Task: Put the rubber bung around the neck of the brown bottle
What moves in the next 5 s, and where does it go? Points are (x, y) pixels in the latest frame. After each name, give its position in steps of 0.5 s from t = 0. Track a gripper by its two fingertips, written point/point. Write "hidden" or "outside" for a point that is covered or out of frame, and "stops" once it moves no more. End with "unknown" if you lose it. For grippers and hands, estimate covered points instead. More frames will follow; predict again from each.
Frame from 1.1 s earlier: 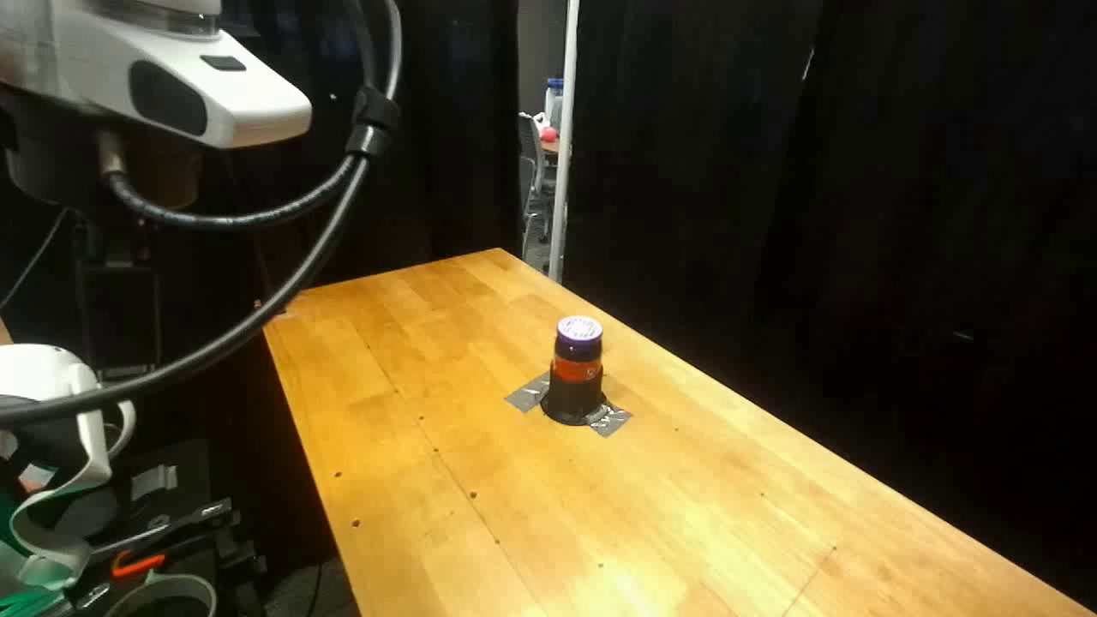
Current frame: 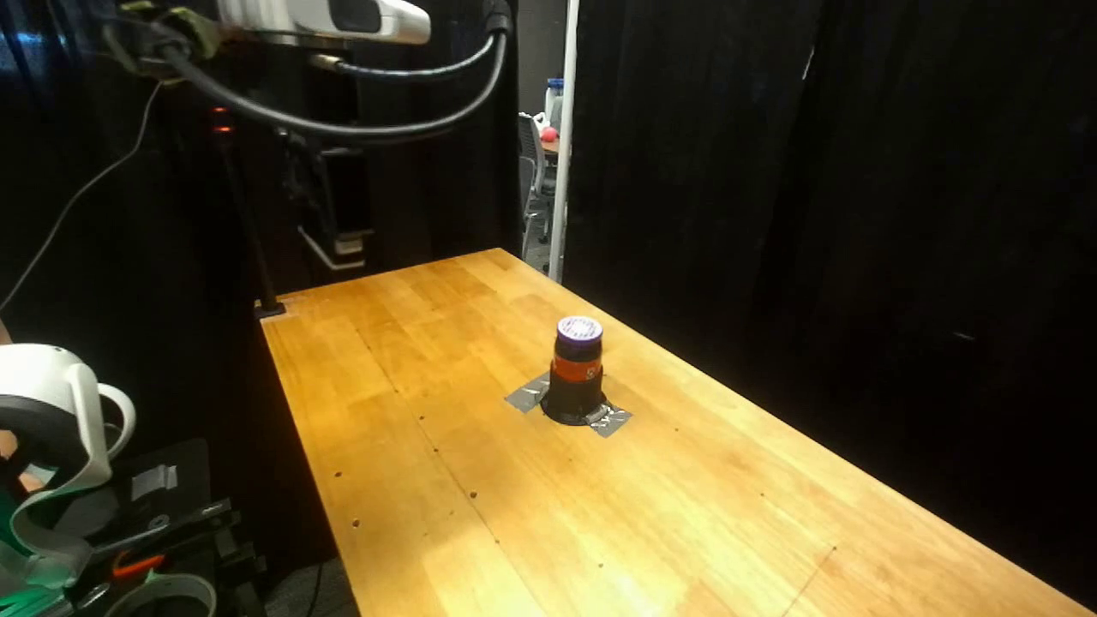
thin rubber band: (331, 254) (447, 254) (564, 255) (600, 299) (596, 328) (586, 338) (572, 344) (564, 353) stops
gripper: (350, 279)/(318, 245) (507, 232)/(466, 217) (593, 264)/(552, 246) (621, 320)/(583, 296) (610, 350)/(574, 322) (603, 360)/(568, 330) (584, 366)/(551, 333) (569, 382)/(540, 345) (576, 381)/(546, 344) (583, 378)/(551, 343) (569, 373)/(545, 349)

